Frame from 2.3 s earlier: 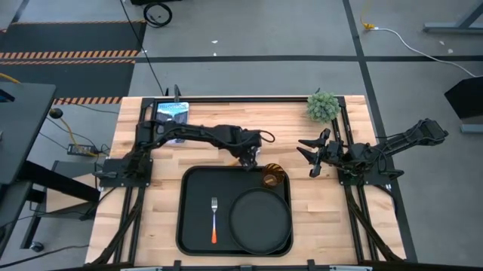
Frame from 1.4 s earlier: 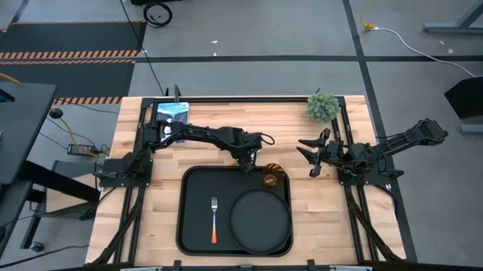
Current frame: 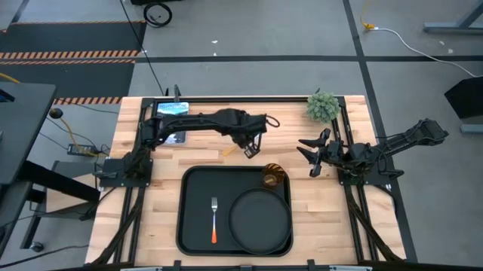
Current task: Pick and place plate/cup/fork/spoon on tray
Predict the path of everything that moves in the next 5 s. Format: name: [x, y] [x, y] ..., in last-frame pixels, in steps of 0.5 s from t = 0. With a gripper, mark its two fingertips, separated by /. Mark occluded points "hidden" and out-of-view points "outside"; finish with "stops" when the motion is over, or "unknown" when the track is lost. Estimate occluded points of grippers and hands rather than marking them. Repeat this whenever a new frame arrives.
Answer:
spoon with orange handle: [241, 145] [237, 169] [219, 196] [204, 217] stops
robot's left gripper: [245, 141]/[246, 142] [242, 162]/[244, 163] [219, 210]/[221, 210] [202, 215]/[204, 216] [203, 213]/[205, 213] [203, 217]/[207, 217] [201, 203]/[208, 204] [250, 146]/[255, 153] [278, 169]/[277, 178] [286, 166]/[287, 175] [249, 194]/[247, 203]

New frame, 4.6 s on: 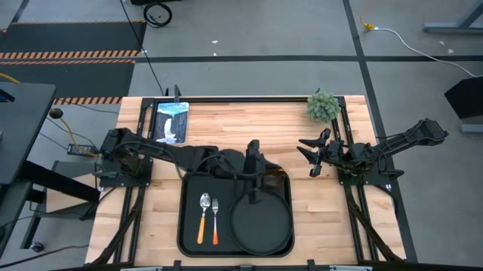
robot's left gripper: [280, 169]/[281, 178] [240, 196]/[238, 205] [207, 182]/[206, 190] [193, 176]/[190, 184] [190, 169]/[189, 176] [186, 152]/[186, 159] [186, 156]/[185, 163] [186, 156]/[185, 163] [185, 161]/[184, 169] [185, 161]/[184, 169] [186, 153]/[186, 160]

